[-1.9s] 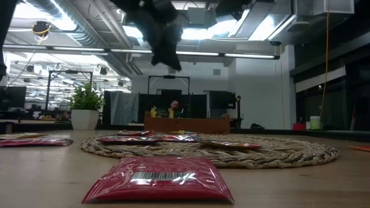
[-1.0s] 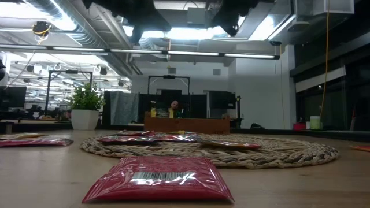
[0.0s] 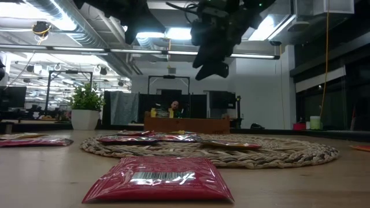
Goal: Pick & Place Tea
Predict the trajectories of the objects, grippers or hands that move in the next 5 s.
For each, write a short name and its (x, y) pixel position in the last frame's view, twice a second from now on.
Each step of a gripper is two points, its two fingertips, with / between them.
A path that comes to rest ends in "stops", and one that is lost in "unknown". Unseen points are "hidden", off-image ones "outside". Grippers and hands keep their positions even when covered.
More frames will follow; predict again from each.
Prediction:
yellow tea packet: (183, 133) (183, 133) (183, 133) (183, 133) (183, 133) (182, 133) (178, 133) (170, 131) stops
red tea packet with barcode: (161, 180) (161, 180) (161, 180) (161, 180) (161, 180) (160, 180) (156, 182) (150, 186) stops
round woven placemat: (209, 150) (209, 150) (209, 150) (209, 150) (209, 150) (209, 150) (205, 151) (196, 152) stops
robot's left gripper: (165, 31)/(165, 31) (165, 31)/(165, 30) (159, 41)/(159, 39) (158, 46)/(160, 41) (158, 46)/(160, 41) (158, 46)/(159, 41) (158, 46)/(159, 41) (158, 46)/(159, 41) (158, 45)/(159, 40) (159, 55)/(160, 46) (170, 82)/(169, 73)
robot's right gripper: (194, 67)/(197, 79) (190, 76)/(194, 86) (197, 91)/(203, 99) (195, 107)/(204, 114) (194, 116)/(205, 122) (196, 132)/(207, 136) (196, 135)/(205, 139) (195, 136)/(195, 136) (192, 113)/(192, 113) (201, 44)/(201, 45) (212, 24)/(212, 25)

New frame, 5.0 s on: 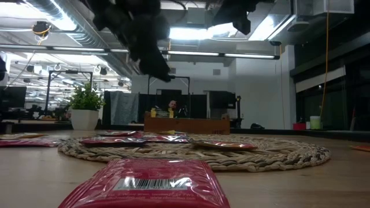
yellow tea packet: (172, 133) (175, 133) (177, 133) (179, 133) (177, 131) (178, 122) (187, 78) (190, 59) (193, 39) (195, 23) (195, 23)
robot's left gripper: (170, 82)/(169, 73) (167, 114)/(166, 111) (164, 129)/(163, 128) (165, 137)/(164, 137) (164, 137)/(164, 137) (171, 120)/(171, 120) (182, 76)/(182, 76) (183, 34)/(183, 34) (190, 23)/(190, 23) (189, 23)/(189, 23) (187, 23)/(187, 22)
robot's right gripper: (212, 24)/(212, 25) (213, 26)/(213, 27) (214, 27)/(214, 27) (214, 29)/(214, 30) (214, 29)/(214, 30) (214, 29)/(214, 30) (215, 30)/(215, 31) (201, 8)/(205, 20) (199, 14)/(205, 30) (201, 21)/(201, 22) (201, 21)/(202, 21)

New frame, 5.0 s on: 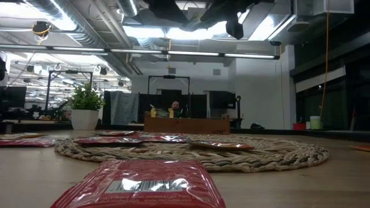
yellow tea packet: (195, 23) (192, 16) (189, 10) (189, 9) (188, 7) (183, 16) (178, 28) (170, 65) (163, 98) (161, 108) (161, 117)
robot's left gripper: (187, 23)/(187, 22) (184, 8)/outside (181, 17)/(180, 2) (180, 9)/outside (178, 8)/(177, 3) (178, 6)/(178, 5) (169, 23)/(169, 23) (160, 60)/(160, 60) (156, 95)/(156, 95) (155, 100)/(155, 100) (156, 100)/(156, 100)
robot's right gripper: (201, 21)/(202, 21) (202, 18)/(202, 18) (202, 12)/(202, 12) (201, 11)/(201, 11) (199, 9)/(199, 9) (199, 8)/(199, 9) (200, 3)/(200, 9) outside stops

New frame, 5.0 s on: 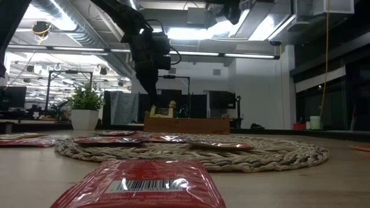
robot's left gripper: (156, 100)/(156, 100) (161, 80)/(162, 74) (163, 31)/(163, 20) (163, 29)/(162, 14) (163, 27)/(161, 12) (163, 27)/(160, 13) (164, 28)/(161, 15) (164, 33)/(164, 22) (165, 35)/(165, 24) (167, 34)/(168, 24) (168, 34)/(168, 23)
robot's right gripper: outside/(205, 1) outside/(208, 5) (226, 10)/(226, 17) (246, 8)/(247, 27) (306, 28)/(309, 47) outside outside outside outside outside outside

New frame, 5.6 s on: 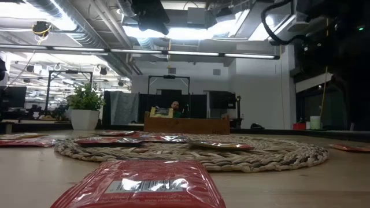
orange tea packet: (353, 148) (353, 148) (353, 148) (351, 148) (351, 146) (340, 136) (282, 90) (224, 30) (212, 2) (208, 2) hidden
robot's left gripper: (168, 34)/(168, 23) (167, 34)/(167, 24) (168, 34)/(168, 24) (168, 34)/(168, 24) (168, 34)/(168, 24) (168, 34)/(168, 24) (170, 26)/(170, 15) (172, 9)/outside outside outside outside
robot's right gripper: (356, 122)/(354, 123) (333, 121)/(330, 124) (344, 136)/(335, 136) (347, 153)/(334, 150) (342, 153)/(336, 153) (332, 147)/(332, 147) (257, 87)/(257, 87) (218, 26)/(218, 26) outside outside outside

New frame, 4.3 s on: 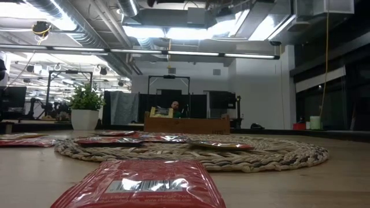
robot's left gripper: (185, 1)/outside outside outside outside outside outside outside outside outside outside outside

